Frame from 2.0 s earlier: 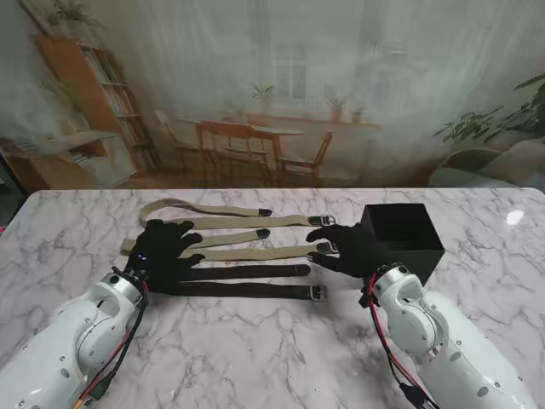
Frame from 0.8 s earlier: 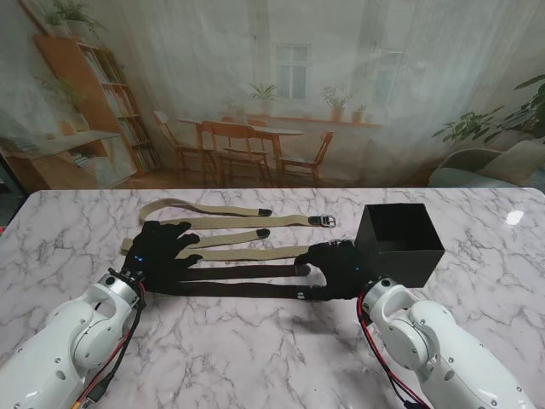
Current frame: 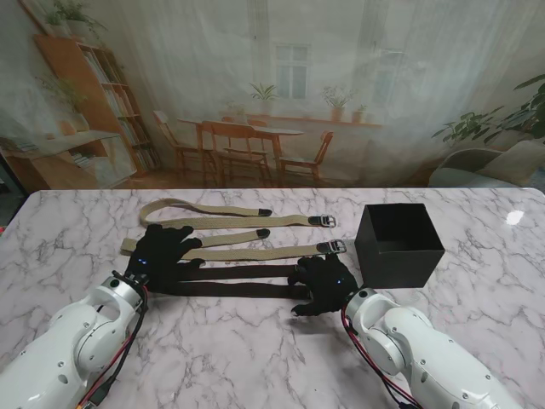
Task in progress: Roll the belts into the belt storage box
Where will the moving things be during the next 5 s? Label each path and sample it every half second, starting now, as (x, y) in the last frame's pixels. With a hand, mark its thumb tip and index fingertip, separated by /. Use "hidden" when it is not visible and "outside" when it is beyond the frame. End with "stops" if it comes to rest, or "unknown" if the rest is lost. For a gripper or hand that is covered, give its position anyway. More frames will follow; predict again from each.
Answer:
dark brown belt: (223, 282) (223, 282) (223, 283) (223, 284) (223, 285) (225, 291) (227, 291) (231, 293) (236, 296) (235, 296) (212, 298)
left hand: (204, 262)/(202, 243) (206, 262)/(204, 244) (207, 262)/(204, 244) (207, 262)/(205, 244) (208, 262)/(205, 244) (209, 262)/(208, 244) (226, 275)/(228, 253) (222, 310)/(228, 256) (188, 328)/(197, 296) (152, 312)/(159, 289) (116, 317)/(123, 298)
right hand: (292, 312)/(289, 281) (290, 312)/(287, 281) (292, 311)/(286, 282) (294, 311)/(286, 283) (296, 310)/(285, 284) (298, 305)/(285, 288) (299, 306)/(289, 291) (306, 312)/(296, 297) (318, 318)/(309, 303) (334, 319)/(326, 304) (342, 319)/(334, 303)

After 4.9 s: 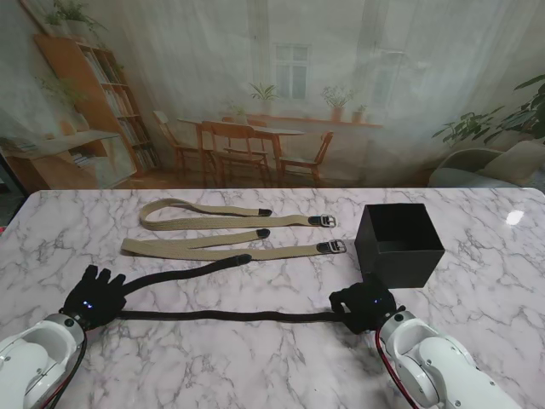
dark brown belt: (213, 298) (208, 298) (211, 302) (216, 302) (216, 302) (216, 302) (217, 301) (220, 302) (221, 302) stops
left hand: (118, 317)/(124, 298) (109, 314)/(116, 299) (111, 322)/(118, 302) (120, 308)/(125, 278) (149, 282)/(155, 257) (159, 279)/(164, 255) (164, 281)/(167, 257) (165, 283)/(169, 260) (167, 285)/(169, 262) stops
right hand: (341, 320)/(332, 304) (351, 314)/(344, 298) (358, 317)/(350, 303) (358, 321)/(354, 302) (371, 319)/(346, 297) (354, 321)/(352, 292) (351, 311)/(356, 298) (348, 308)/(355, 299) (353, 307)/(360, 297) (374, 305)/(364, 299) (372, 309)/(364, 302)

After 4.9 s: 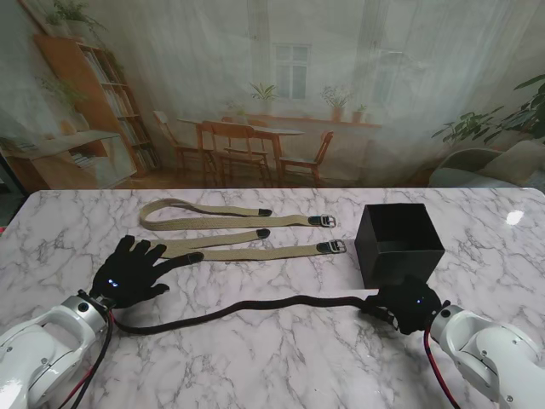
dark brown belt: (223, 302) (228, 304) (231, 304) (232, 304) (232, 305) (236, 306) (238, 307) (243, 308) (249, 310) (253, 312) (254, 314)
left hand: (169, 288)/(171, 264) (169, 288)/(172, 265) (171, 287)/(174, 265) (175, 284)/(178, 263) (177, 282)/(181, 261) (178, 283)/(182, 262) (178, 284)/(182, 262) (180, 283)/(185, 261) (186, 280)/(191, 259) stops
right hand: (373, 307)/(364, 301) (370, 316)/(363, 307) (366, 322)/(359, 311) (362, 323)/(352, 312) (359, 323)/(348, 312) (348, 317)/(336, 301) (341, 311)/(329, 298) (344, 332)/(336, 310) (350, 347)/(342, 317) (350, 343)/(342, 315) (344, 343)/(340, 320)

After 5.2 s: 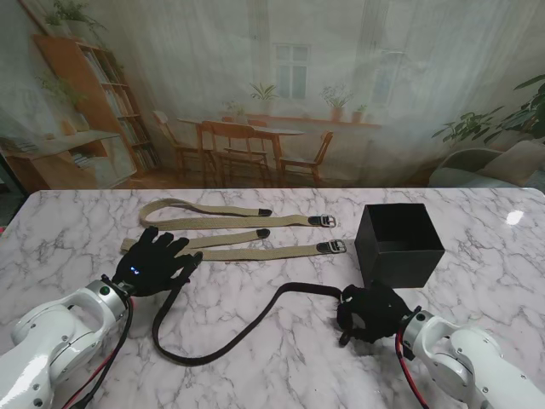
dark brown belt: (255, 315) (255, 319) (257, 321) (258, 318) (261, 320) (264, 321) (271, 323) (272, 324) (277, 324) (281, 325) (282, 327)
right hand: (341, 343)/(339, 322) (332, 342)/(336, 320) (322, 322)/(328, 301) (322, 310)/(313, 302) (332, 332)/(321, 315) (337, 350)/(324, 316) (354, 354)/(330, 319) (358, 354)/(332, 320) (356, 344)/(336, 320) (353, 341)/(338, 324) (346, 340)/(333, 324)

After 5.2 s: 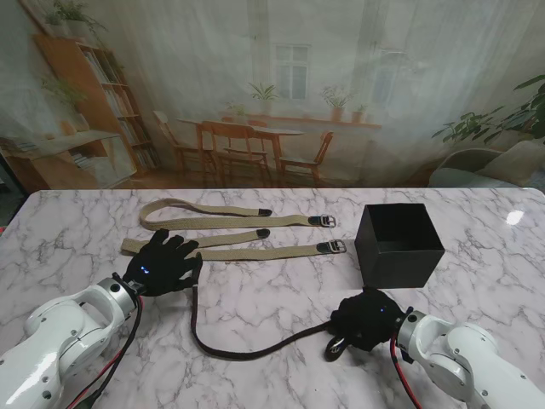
dark brown belt: (283, 328) (284, 321) (285, 316) (291, 316) (297, 317) (301, 317) (304, 317) (307, 317) (306, 319) (304, 316) (303, 309)
right hand: (344, 340)/(331, 324) (326, 333)/(326, 312) (326, 325)/(317, 309) (339, 345)/(326, 318) (350, 353)/(331, 319) (359, 352)/(334, 318) (358, 350)/(339, 321) (358, 347)/(342, 324) (354, 343)/(341, 323) (344, 339)/(335, 319) (333, 334)/(327, 314)

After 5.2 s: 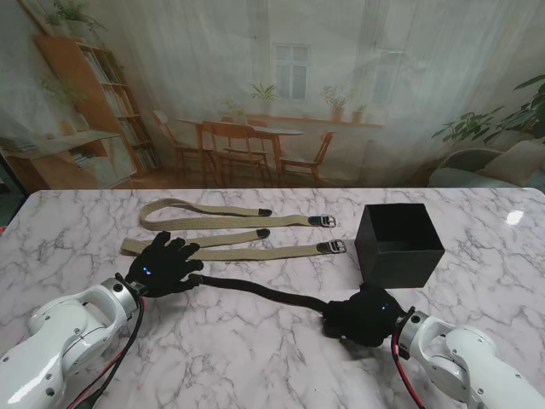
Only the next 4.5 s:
dark brown belt: (303, 307) (306, 309) (312, 312) (316, 312) (319, 312) (320, 312) (319, 312) stops
right hand: (329, 332)/(324, 313) (331, 337)/(324, 320) (343, 345)/(328, 320) (347, 341)/(331, 319) (350, 339)/(333, 319) (349, 339)/(333, 319) (347, 339)/(332, 318) (342, 339)/(332, 318) (337, 338)/(332, 317) (325, 329)/(323, 307)

